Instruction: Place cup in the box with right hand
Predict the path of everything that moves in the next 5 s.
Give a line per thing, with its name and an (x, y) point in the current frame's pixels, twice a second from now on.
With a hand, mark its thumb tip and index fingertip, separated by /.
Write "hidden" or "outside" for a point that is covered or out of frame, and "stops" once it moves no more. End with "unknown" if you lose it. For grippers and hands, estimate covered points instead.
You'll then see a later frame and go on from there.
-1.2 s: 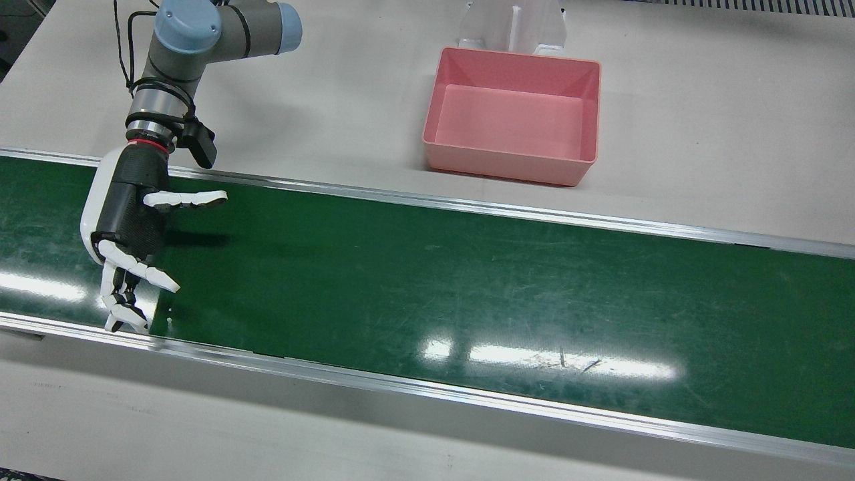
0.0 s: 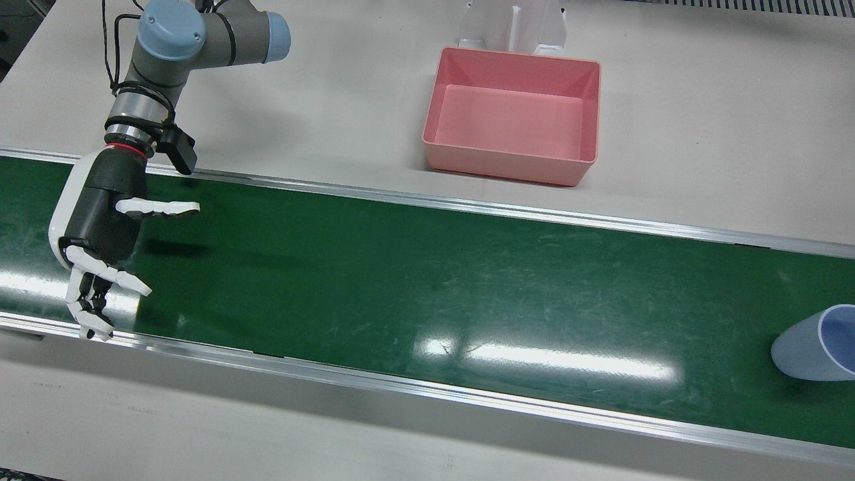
light blue plastic cup: (823, 343) (740, 331) (657, 319) (552, 304) (438, 288) (323, 271) (267, 262) (217, 254) (192, 233) (308, 144) (417, 61)
robot hand: (199, 207)/(150, 293) (201, 215)/(147, 305) (203, 222)/(145, 317) (210, 220)/(154, 317) (220, 214)/(168, 311) (230, 208)/(182, 305) (227, 212)/(180, 302) (222, 216)/(177, 298) (235, 206)/(195, 280) (343, 112)/(321, 184) (445, 25)/(440, 94)

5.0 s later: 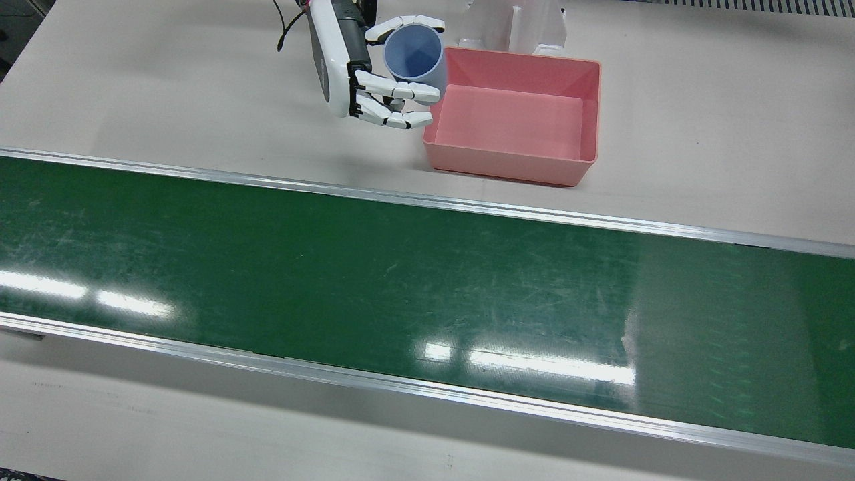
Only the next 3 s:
light blue plastic cup: (415, 61) (441, 61) (467, 61) (488, 76) (502, 108) (517, 135) (532, 135)
robot hand: (444, 25)/(438, 95) (465, 23)/(464, 89) (487, 20)/(491, 83) (470, 21)/(473, 85) (409, 26)/(403, 95) (329, 42)/(313, 118) (148, 116)/(111, 207)

